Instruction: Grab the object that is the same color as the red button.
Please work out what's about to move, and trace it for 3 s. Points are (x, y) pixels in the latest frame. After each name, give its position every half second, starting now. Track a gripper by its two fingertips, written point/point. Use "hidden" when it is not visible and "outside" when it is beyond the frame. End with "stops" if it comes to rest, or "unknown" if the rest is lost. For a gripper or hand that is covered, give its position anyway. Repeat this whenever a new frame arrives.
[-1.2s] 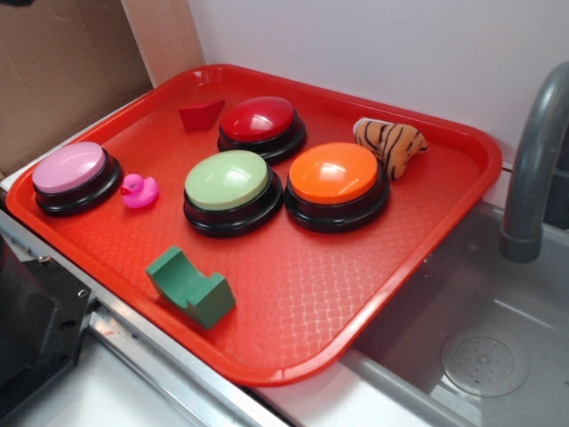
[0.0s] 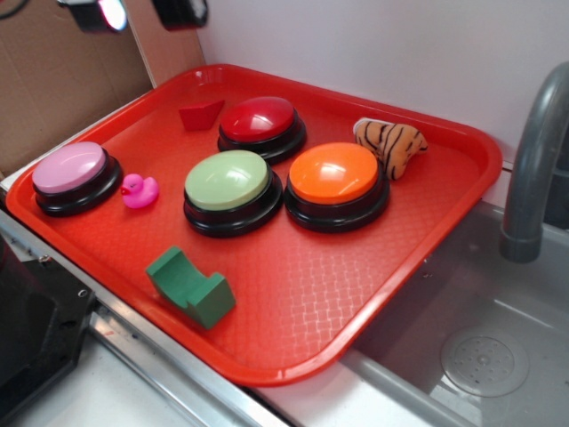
red triangular block: (201, 116) (201, 116) (201, 116) (201, 116) (193, 96) (184, 72) (178, 57)
robot's right gripper: (129, 35)/(194, 31) (175, 66)/(236, 61) (179, 76)/(236, 74) (177, 91)/(231, 91) (195, 121)/(241, 121) (198, 115)/(237, 117) (138, 37)/(183, 39)

